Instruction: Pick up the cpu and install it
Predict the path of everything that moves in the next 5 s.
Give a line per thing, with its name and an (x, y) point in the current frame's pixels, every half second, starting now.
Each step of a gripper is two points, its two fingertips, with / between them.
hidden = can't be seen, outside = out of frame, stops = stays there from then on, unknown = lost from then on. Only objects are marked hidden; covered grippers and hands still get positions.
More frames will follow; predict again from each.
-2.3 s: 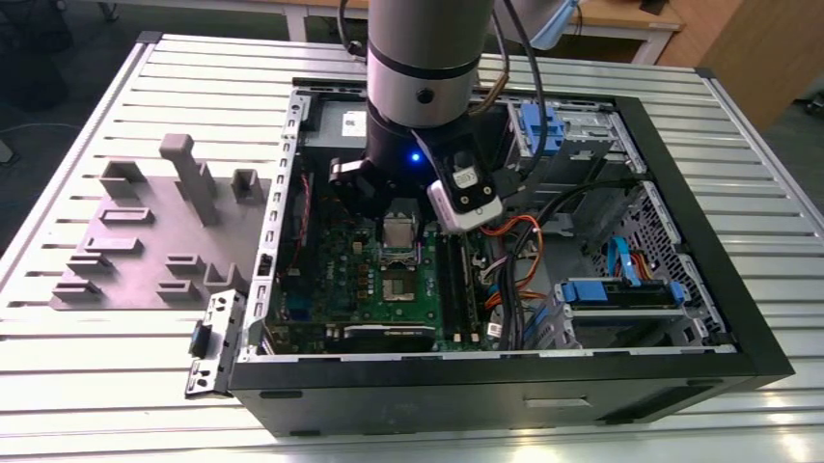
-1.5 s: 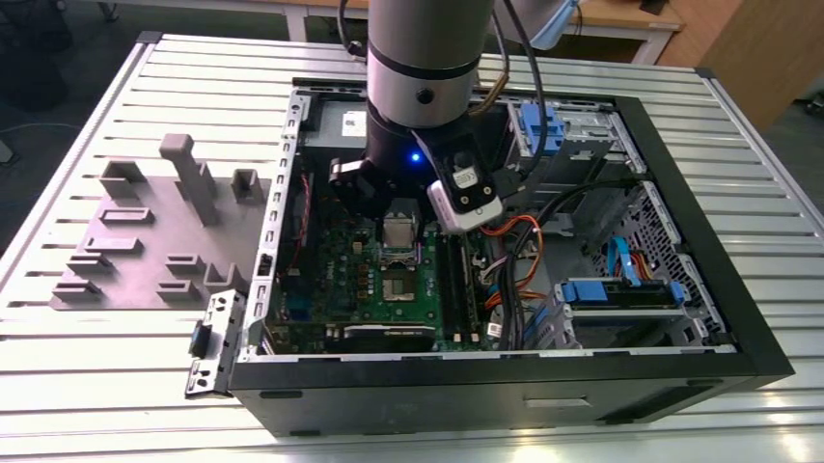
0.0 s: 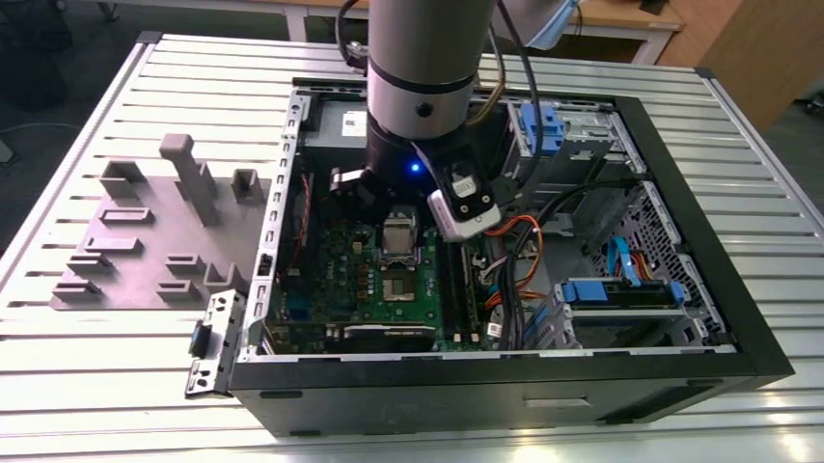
square silver CPU chip: (398, 239) (399, 246) (400, 252) (400, 257) (400, 257) (400, 257) (400, 258) stops
gripper: (419, 244)/(387, 244) (419, 251)/(387, 251) (421, 258)/(389, 259) (423, 260)/(391, 261) stops

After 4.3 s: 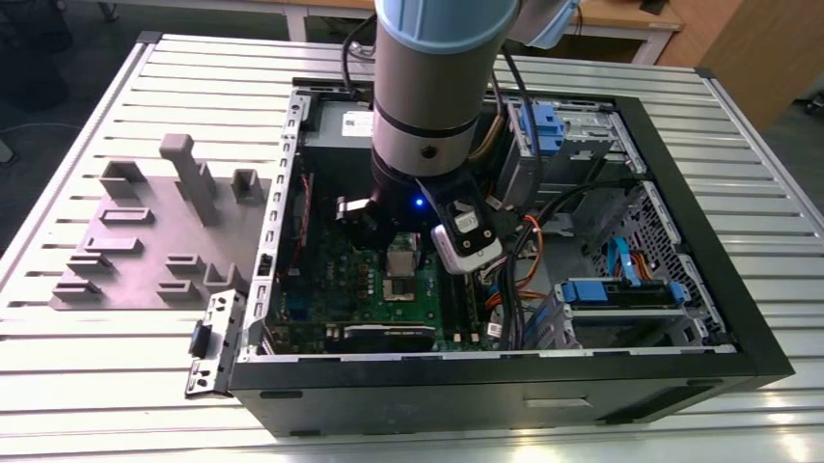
square silver CPU chip: (400, 262) (400, 264) (400, 265) (400, 266) (400, 273) (400, 277) (400, 281) stops
gripper: (423, 266)/(391, 266) (423, 266)/(391, 266) (423, 266)/(391, 267) (424, 270)/(392, 270) (424, 276)/(392, 276) (423, 281)/(392, 281) stops

